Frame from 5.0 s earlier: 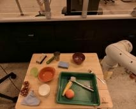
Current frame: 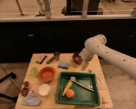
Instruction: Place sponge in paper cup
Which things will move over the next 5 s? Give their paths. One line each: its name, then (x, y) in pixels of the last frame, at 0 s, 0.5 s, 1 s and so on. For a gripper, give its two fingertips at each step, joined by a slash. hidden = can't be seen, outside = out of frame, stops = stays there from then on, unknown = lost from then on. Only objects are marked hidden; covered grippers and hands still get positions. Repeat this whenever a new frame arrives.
robot's right gripper: (82, 70)/(80, 56) (79, 69)/(76, 56) (76, 69)/(74, 56) (74, 69)/(72, 56) (71, 68)/(70, 56) (69, 68)/(69, 56) (69, 67)/(68, 55) (69, 66)/(68, 55) (68, 66)/(68, 55) (67, 66)/(67, 55) (67, 66)/(67, 56)

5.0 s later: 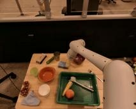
blue sponge: (64, 65) (63, 65) (63, 65) (62, 66) (62, 66) (61, 66) (61, 67) (61, 67) (60, 67) stops
robot's right gripper: (67, 66)/(67, 56) (66, 68)/(67, 57) (66, 69)/(67, 59) (65, 70)/(67, 60) (66, 71)/(67, 61) (66, 71)/(67, 62) (66, 69)/(67, 65) (66, 66)/(67, 65) (66, 66)/(66, 65) (65, 66)/(65, 66) (64, 68)/(64, 67)

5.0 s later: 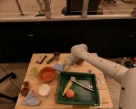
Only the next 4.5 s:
blue sponge: (59, 68) (57, 70) (56, 72) (54, 74) (52, 76) (50, 78) (48, 81) (47, 83) (45, 85) (43, 87)
robot's right gripper: (64, 68)/(64, 67) (62, 70)/(62, 69) (61, 72)/(60, 71) (58, 74)/(58, 73) (55, 76)/(55, 75) (53, 78)/(52, 77) (50, 81)/(50, 80) (49, 83)/(49, 82) (49, 84)/(48, 83) (49, 84)/(48, 83)

